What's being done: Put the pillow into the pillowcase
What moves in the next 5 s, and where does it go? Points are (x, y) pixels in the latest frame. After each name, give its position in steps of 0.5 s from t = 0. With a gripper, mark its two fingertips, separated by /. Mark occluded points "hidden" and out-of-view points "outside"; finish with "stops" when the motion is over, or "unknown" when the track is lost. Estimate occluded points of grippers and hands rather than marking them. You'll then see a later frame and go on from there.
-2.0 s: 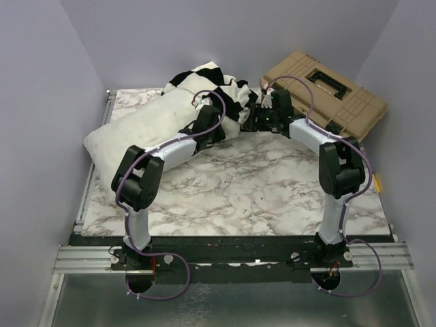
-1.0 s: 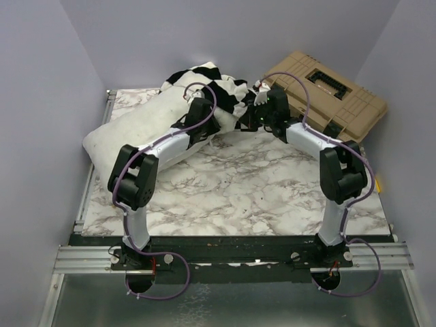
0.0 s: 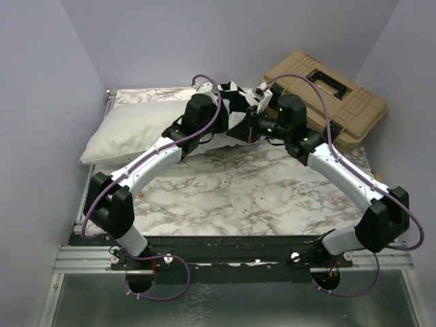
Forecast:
white pillow: (162, 129) (178, 139) (181, 141) (183, 142) (183, 142) (183, 142) (184, 140) (185, 140) (189, 139) (189, 136) (187, 133)
black-and-white checkered pillowcase: (238, 109) (253, 135) (258, 139) (263, 143) (265, 142) (267, 140) (268, 140) (268, 141) (270, 138) (269, 135) (264, 132)
robot's left gripper: (230, 121)/(235, 120) (253, 143)/(257, 144) (224, 160)/(242, 162) (204, 179)/(223, 175) (232, 177)/(244, 171) (249, 155)/(251, 154) (237, 149)/(248, 151) (243, 155)/(248, 155) (251, 136)/(254, 136) (250, 129)/(252, 129) (253, 125)/(254, 125)
robot's right gripper: (227, 133)/(227, 133) (242, 159)/(242, 159) (242, 162)/(242, 162) (237, 165)/(237, 165) (239, 166)/(239, 166) (250, 162)/(250, 162) (257, 161)/(257, 161) (257, 164)/(271, 163) (259, 190)/(275, 193) (258, 165)/(268, 171) (256, 142)/(256, 142)

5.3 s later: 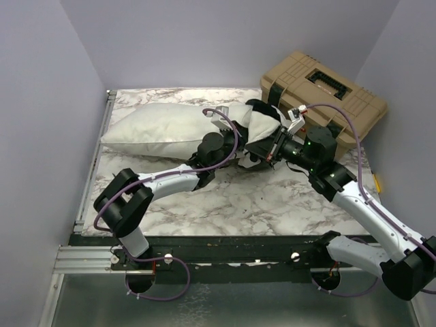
white pillow: (185, 131) (190, 144) (193, 151) (193, 151) (193, 151) (192, 153) (193, 153) (201, 152) (207, 155) (211, 159) (211, 159)
black-and-white checkered pillowcase: (262, 131) (271, 144) (274, 155) (274, 155) (270, 149) (270, 152) (270, 153) (269, 149) (272, 148) (279, 151) (280, 152)
robot's left gripper: (261, 131)/(261, 131) (268, 166)/(268, 166) (266, 173)/(266, 173) (266, 175)/(266, 175) (271, 169)/(271, 169) (254, 172)/(266, 176) (182, 163)/(209, 163) (187, 172)/(187, 172) (224, 163)/(224, 163) (209, 167)/(209, 167) (210, 167)/(210, 167)
robot's right gripper: (246, 146)/(246, 146) (267, 171)/(280, 173) (264, 159)/(279, 158) (264, 167)/(267, 167) (255, 159)/(256, 159) (249, 167)/(249, 167) (247, 174)/(247, 174) (240, 169)/(240, 169) (219, 149)/(219, 149) (248, 166)/(265, 165) (261, 153)/(281, 151)

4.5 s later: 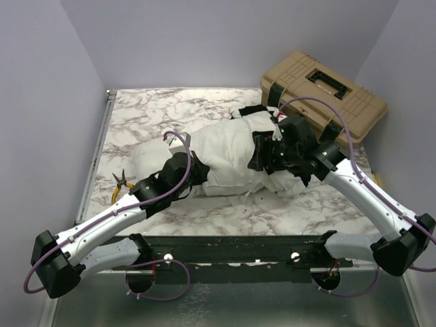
white pillow: (211, 159) (211, 159) (211, 160) (211, 160) (199, 168) (196, 170) (197, 169) (198, 170) (199, 174) (199, 173) (204, 169)
black-and-white checkered pillowcase: (279, 151) (280, 152) (280, 153) (280, 153) (275, 153) (273, 152) (269, 135) (265, 128) (264, 135) (265, 134) (268, 129)
robot's left gripper: (209, 168)/(209, 168) (210, 167)/(210, 167) (211, 169)/(211, 169) (201, 163)/(213, 163) (239, 159)/(251, 162) (263, 183)/(266, 183) (287, 163)/(287, 163) (267, 161)/(272, 162) (246, 172)/(256, 171) (268, 192)/(272, 191) (290, 166)/(290, 166)
robot's right gripper: (249, 165)/(266, 165) (261, 153)/(281, 151) (259, 163)/(273, 159) (265, 152)/(265, 152) (257, 154)/(257, 154) (259, 154)/(259, 154) (262, 162)/(262, 162) (264, 173)/(264, 173) (258, 169)/(258, 169) (259, 163)/(259, 163) (256, 161)/(256, 161)

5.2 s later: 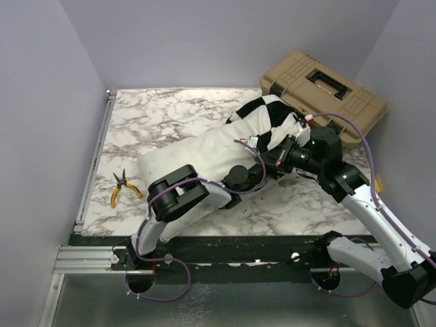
white pillow: (207, 166) (200, 172) (200, 175) (202, 175) (208, 168) (216, 157) (229, 148) (232, 138) (239, 135) (264, 97) (294, 98)
black-and-white checkered pillowcase: (270, 125) (267, 133) (264, 138) (263, 139) (271, 142) (284, 147) (287, 142) (289, 143) (291, 148) (289, 159) (289, 154)
robot's left gripper: (297, 158)/(297, 158) (280, 165)/(281, 165) (234, 170)/(251, 169) (143, 172)/(168, 164) (172, 169)/(174, 168) (183, 137)/(183, 137) (202, 129)/(202, 129) (202, 122)/(203, 121) (154, 92)/(169, 83) (183, 152)/(197, 142) (238, 180)/(253, 173)
robot's right gripper: (256, 159)/(256, 159) (265, 180)/(265, 180) (259, 182)/(259, 182) (256, 177)/(256, 177) (249, 168)/(263, 172) (264, 142)/(287, 140) (199, 192)/(219, 172) (199, 163)/(199, 163) (222, 108)/(222, 108) (280, 74)/(280, 74) (331, 85)/(331, 85)

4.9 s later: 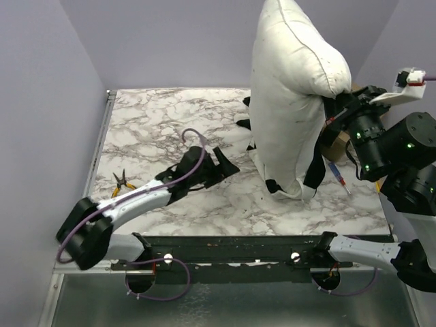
white pillow: (293, 99) (296, 96) (301, 97) (306, 117) (312, 123) (292, 134) (275, 143) (278, 143) (291, 148) (291, 148) (275, 142)
black-and-white checkered pillowcase: (289, 154) (289, 155) (282, 160) (270, 180) (268, 185) (252, 189) (238, 193) (238, 193) (246, 191) (251, 191) (247, 190)
robot's left gripper: (224, 176)/(238, 169) (270, 175)/(275, 173) (251, 157)/(251, 157) (211, 154)/(231, 150) (238, 168)/(250, 168) (217, 142)/(217, 142) (165, 146)/(191, 140) (176, 188)/(197, 182) (182, 211)/(200, 202) (219, 202)/(220, 202) (205, 159)/(205, 159)
robot's right gripper: (327, 86)/(327, 86) (330, 82)/(330, 82) (339, 79)/(339, 79) (348, 90)/(348, 90) (363, 105)/(363, 105) (358, 105)/(358, 105) (328, 108)/(328, 108) (333, 109)/(333, 109) (351, 115)/(351, 115) (352, 115)/(352, 115) (341, 111)/(341, 111)

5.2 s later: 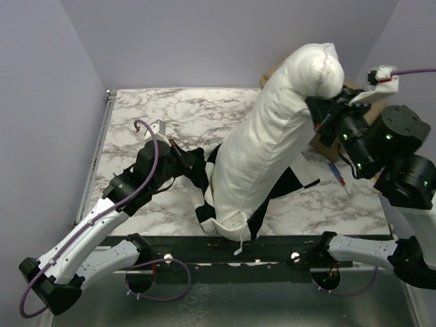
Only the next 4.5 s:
white pillow: (268, 140) (233, 138) (206, 142) (191, 158) (198, 148) (172, 153) (151, 162) (160, 155) (166, 164) (166, 174)
black-and-white checkered pillowcase: (245, 189) (246, 189) (247, 189) (248, 190) (244, 192) (243, 190) (247, 178) (254, 166) (257, 163) (254, 161)
robot's left gripper: (194, 156)/(194, 156) (182, 148)/(182, 148) (185, 146)/(185, 146) (179, 165)/(179, 165) (171, 184)/(171, 184) (166, 185)/(166, 185) (172, 184)/(172, 184) (194, 174)/(195, 171) (189, 184)/(200, 176) (199, 194)/(212, 188)
robot's right gripper: (308, 97)/(308, 97) (214, 132)/(214, 132) (205, 139)/(205, 139) (167, 151)/(168, 150) (217, 151)/(237, 142) (240, 198)/(260, 196) (217, 147)/(217, 147) (226, 118)/(228, 118) (242, 137)/(262, 134) (224, 181)/(240, 177)

